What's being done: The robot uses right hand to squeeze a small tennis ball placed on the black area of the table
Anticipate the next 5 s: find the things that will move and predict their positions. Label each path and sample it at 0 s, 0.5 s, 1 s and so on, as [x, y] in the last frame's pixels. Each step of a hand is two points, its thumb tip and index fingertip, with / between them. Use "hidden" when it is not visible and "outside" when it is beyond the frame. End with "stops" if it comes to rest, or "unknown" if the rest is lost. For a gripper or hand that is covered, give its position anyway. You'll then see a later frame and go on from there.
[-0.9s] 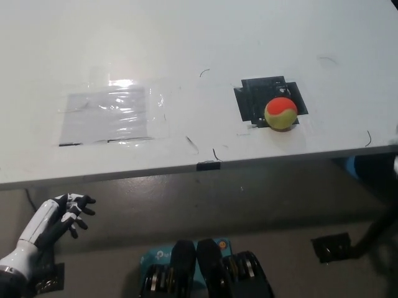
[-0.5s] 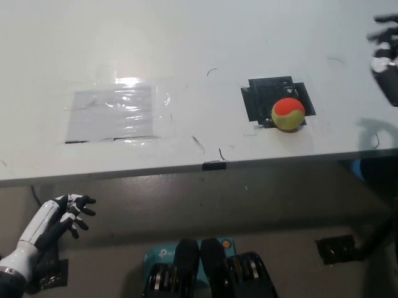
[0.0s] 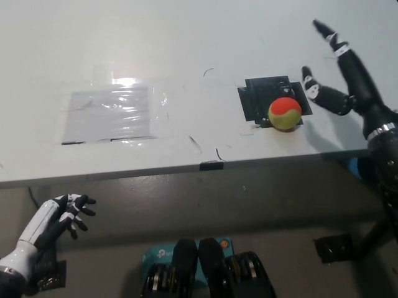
orange and yellow tennis ball: [285, 114] [285, 114] [285, 114] [292, 111] [285, 114] [284, 120] [295, 127] [333, 106] [363, 74] [380, 69] [378, 81]
left robot hand: [85, 197]/[96, 202] [86, 197]/[96, 201] [85, 193]/[96, 199] [88, 185]/[99, 187] [86, 173]/[100, 179] [83, 172]/[99, 182] [82, 174]/[99, 183] [80, 174]/[98, 186] [82, 181]/[98, 190] stops
right robot hand: [305, 68]/[314, 22] [277, 106]/[280, 61] [261, 121]/[261, 79] [277, 115]/[280, 85] [269, 120]/[275, 87] [263, 122]/[271, 106] [274, 127]/[284, 110] [317, 97]/[322, 85] [363, 55]/[352, 53] [394, 47]/[371, 43] [390, 56]/[366, 57]

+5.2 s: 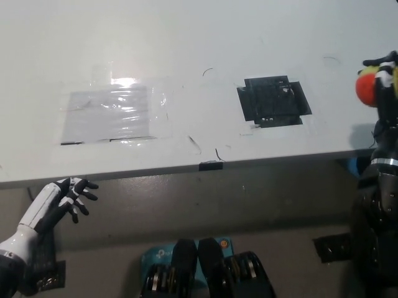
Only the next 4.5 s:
orange and yellow tennis ball: [377, 86] [325, 104] [288, 115] [279, 116] [280, 117] [279, 121] [287, 121] [307, 116] [313, 110] [314, 110]
left robot hand: [85, 181]/[98, 187] [85, 183]/[99, 189] [88, 183]/[100, 188] [89, 183]/[100, 186] [89, 182]/[99, 185] [85, 182]/[99, 190] [82, 185]/[99, 193] [83, 190]/[97, 197] [83, 194]/[97, 201] [80, 193]/[96, 202]
right robot hand: [388, 60]/[364, 63] [312, 95]/[314, 84] [266, 117]/[273, 95] [257, 121]/[259, 92] [256, 123]/[257, 84] [254, 129]/[257, 87] [267, 117]/[272, 74] [296, 65]/[314, 10] outside outside

